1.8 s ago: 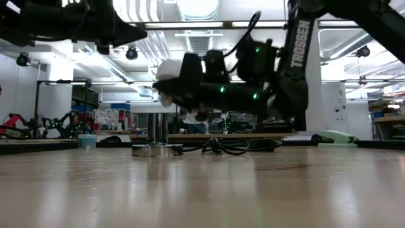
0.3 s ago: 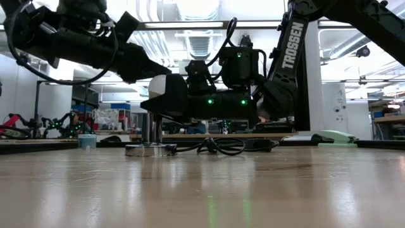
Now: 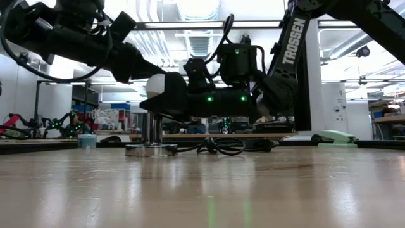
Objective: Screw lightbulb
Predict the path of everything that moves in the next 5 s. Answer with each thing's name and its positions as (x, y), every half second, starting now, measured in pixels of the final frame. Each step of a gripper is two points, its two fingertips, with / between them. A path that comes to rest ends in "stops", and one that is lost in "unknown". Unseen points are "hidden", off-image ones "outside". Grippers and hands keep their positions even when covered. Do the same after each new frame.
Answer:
robot's left gripper: (167, 77)/(167, 77) (159, 83)/(159, 83) (158, 71)/(158, 71) (158, 72)/(158, 72) (157, 75)/(157, 75) (157, 75)/(157, 75) (153, 78)/(153, 78) (139, 71)/(139, 71) (141, 88)/(141, 88) stops
robot's right gripper: (140, 105)/(147, 109) (138, 106)/(147, 109) (139, 106)/(150, 108) (139, 111)/(152, 112) (142, 113)/(153, 114) (146, 111)/(157, 111) (171, 120)/(180, 118) (187, 87)/(189, 88) (174, 89)/(174, 89) (172, 84)/(172, 84) (170, 79)/(170, 79)

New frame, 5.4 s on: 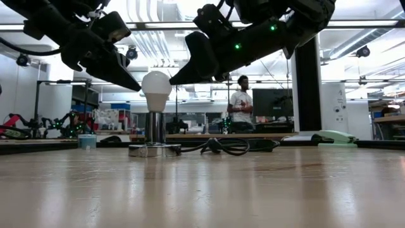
white lightbulb: (156, 92) (157, 92) (156, 92) (157, 93) (158, 93) (158, 93) (148, 110) (135, 137) (131, 139) (118, 141) (102, 141)
robot's left gripper: (140, 89)/(140, 89) (141, 90)/(141, 90) (140, 92)/(140, 92) (130, 76)/(130, 76) (141, 88)/(141, 88) (139, 91)/(139, 91) (134, 85)/(134, 85) (137, 89)/(137, 89) (125, 83)/(125, 83) (55, 119)/(55, 119) (75, 153)/(75, 153)
robot's right gripper: (171, 83)/(171, 83) (170, 82)/(170, 82) (170, 82)/(170, 82) (174, 83)/(174, 83) (173, 83)/(173, 83) (171, 82)/(171, 82) (177, 85)/(177, 85) (180, 91)/(180, 91) (185, 103)/(185, 103) (182, 111)/(177, 108) (148, 143)/(129, 132)

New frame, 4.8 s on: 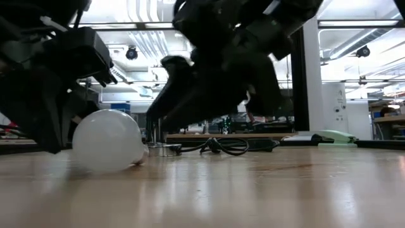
white lightbulb: (109, 141) (91, 141) (80, 139) (92, 124) (85, 105) (101, 84) (125, 46) (146, 49) (151, 61) (139, 36) (139, 41)
robot's left gripper: (54, 149)/(54, 149) (81, 149)/(81, 149) (85, 146)/(85, 146) (105, 113)/(105, 113) (105, 102)/(105, 102) (109, 68)/(109, 68) (120, 22)/(120, 22) (122, 33)/(105, 14) (141, 55)/(124, 35) (145, 54)/(132, 36) (147, 46)/(135, 29)
robot's right gripper: (163, 127)/(148, 117) (131, 144)/(114, 134) (116, 150)/(101, 137) (117, 149)/(108, 137) (122, 142)/(119, 140) (119, 132)/(118, 131) (133, 75)/(134, 77) (144, 92)/(148, 93) (146, 102)/(150, 103) (127, 78)/(132, 80) (123, 80)/(128, 81)

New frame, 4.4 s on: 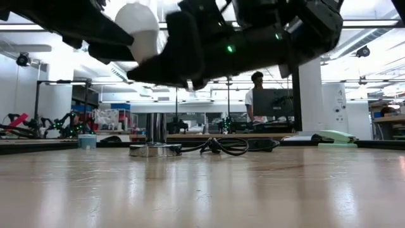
white lightbulb: (139, 35) (139, 40) (138, 45) (139, 51) (146, 64) (152, 76) (153, 86) (152, 94) (152, 91) (147, 94) (131, 112)
robot's left gripper: (144, 57)/(132, 41) (147, 47)/(135, 29) (149, 46)/(139, 29) (150, 56)/(148, 45) (157, 70)/(155, 57) (164, 78)/(162, 67) (161, 95)/(160, 85) (158, 102)/(157, 93) (158, 99)/(157, 89) (154, 100)/(153, 91) (155, 98)/(154, 87)
robot's right gripper: (130, 77)/(134, 78) (123, 79)/(128, 80) (121, 81)/(131, 83) (158, 126)/(166, 123) (170, 101)/(173, 102) (183, 115)/(184, 115) (185, 119)/(187, 119) (184, 117)/(185, 118) (180, 113)/(181, 113) stops

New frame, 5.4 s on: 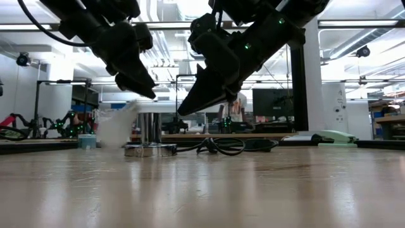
white lightbulb: (118, 127) (61, 133) (28, 140) (25, 141) (82, 104) (123, 62) (134, 63) (142, 52) (146, 11) hidden hidden
robot's left gripper: (154, 98)/(153, 87) (88, 119)/(83, 112) (46, 138)/(34, 140) (33, 155)/(20, 160) (104, 108)/(98, 105) (155, 39)/(151, 35) (152, 57)/(150, 56) (155, 48)/(152, 46) (152, 4)/outside outside outside
robot's right gripper: (180, 113)/(181, 113) (181, 114)/(182, 114) (180, 113)/(181, 114) (180, 113)/(182, 114) (172, 101)/(173, 102) (159, 80)/(160, 82) (167, 63)/(167, 64) (148, 8)/(149, 9) outside outside outside

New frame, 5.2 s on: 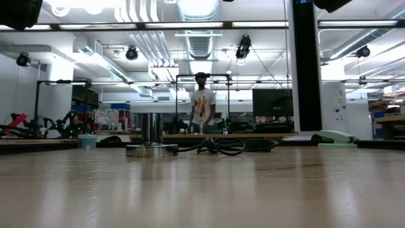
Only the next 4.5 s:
white lightbulb: hidden hidden hidden hidden hidden (178, 15) (191, 27) (203, 40) (211, 43) (212, 33)
robot's left gripper: outside outside outside outside outside (162, 28)/(159, 20) (184, 56)/(183, 53) (204, 67)/(205, 67) (204, 62)/(206, 62) (207, 55)/(210, 54)
robot's right gripper: outside outside outside outside outside (185, 30)/(191, 31) (207, 45)/(207, 47) (214, 50)/(213, 52) (213, 38)/(213, 43) outside/(224, 8)

